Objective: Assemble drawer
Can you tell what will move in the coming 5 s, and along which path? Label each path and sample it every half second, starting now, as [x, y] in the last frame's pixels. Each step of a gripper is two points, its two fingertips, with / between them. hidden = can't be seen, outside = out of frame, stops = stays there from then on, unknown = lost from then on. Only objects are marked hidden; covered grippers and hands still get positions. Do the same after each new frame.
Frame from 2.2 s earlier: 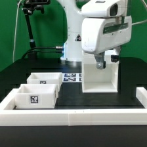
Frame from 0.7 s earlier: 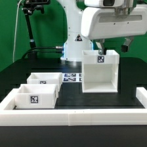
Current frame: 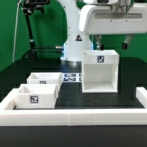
white drawer housing: [101, 71] [101, 71] [101, 71] [101, 71] [100, 71] [99, 72] [99, 72] [101, 77] [102, 80] [103, 82] [105, 84]
gripper: [103, 50]/[123, 49] [103, 47]/[123, 47] [103, 51]/[123, 50] [105, 58]/[124, 57] [109, 58]/[120, 58] [114, 58]/[115, 58] [114, 58]/[115, 58] [117, 61]/[118, 61] [119, 64]/[120, 64] [120, 65]/[121, 65] [124, 70]/[126, 69]

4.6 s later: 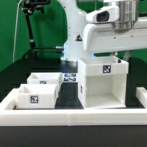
white drawer housing: [103, 82] [105, 84] [106, 85] [107, 84] [112, 82] [118, 82] [121, 83] [123, 84] [125, 84] [127, 85] [128, 86]
gripper: [120, 67]/[122, 66] [124, 70]/[126, 69] [126, 69]/[127, 69] [128, 68]/[130, 68] [129, 68]/[130, 68] [127, 70]/[127, 70] [128, 69]/[129, 70] [130, 74]/[130, 74] [130, 73]/[131, 74] [134, 75]/[135, 76] [136, 76]/[136, 77]

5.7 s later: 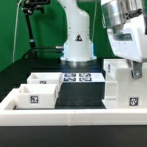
gripper: [136, 77]/[137, 77] [137, 78]/[137, 78] [136, 77]/[139, 78] [133, 75]/[144, 79] [128, 63]/[142, 64] [116, 53]/[134, 52] [102, 58]/[130, 55] [66, 60]/[92, 55] [58, 62]/[85, 56] [52, 70]/[77, 67] [48, 77]/[73, 75]

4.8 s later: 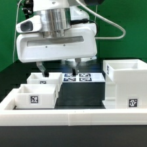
white drawer with knob: [37, 96] [37, 96] [37, 96] [37, 96] [37, 96] [37, 96] [37, 96] [37, 95] [37, 95] [38, 93] [41, 91]
gripper: [48, 77]/[72, 75] [49, 77]/[73, 75] [41, 84]/[64, 83] [43, 92]/[65, 92] [43, 92]/[65, 92] [42, 96]/[64, 95] [44, 96]/[65, 95] [53, 96]/[57, 96] [54, 96]/[56, 96] [54, 96]/[56, 96] [57, 89]/[59, 89]

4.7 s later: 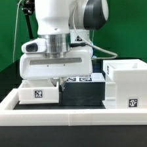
white drawer with knob: [39, 91] [41, 91] [46, 91] [54, 92] [63, 94] [73, 96] [82, 97] [86, 98] [90, 98] [96, 99] [96, 101]
gripper: [57, 91]/[58, 91] [57, 89]/[59, 89] [59, 90]/[60, 90] [59, 90]/[60, 90] [63, 92]/[63, 91] [64, 93]/[64, 92] [71, 95]/[71, 94] [72, 95]/[72, 95] [78, 95]/[78, 95] [84, 96]/[84, 96] [84, 96]/[83, 96]

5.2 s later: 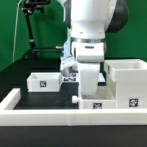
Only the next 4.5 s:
white drawer with knob: [96, 101] [95, 102] [97, 102] [97, 102] [100, 102] [103, 101] [103, 102] [102, 102] stops
gripper: [84, 98]/[84, 97] [83, 98]/[83, 98] [85, 98]/[85, 98] [85, 98]/[85, 98] [87, 99]/[87, 98] [92, 99]/[91, 98] [93, 99]/[93, 98] [88, 92]/[88, 84] [77, 82]/[78, 74] [66, 84]/[67, 77]

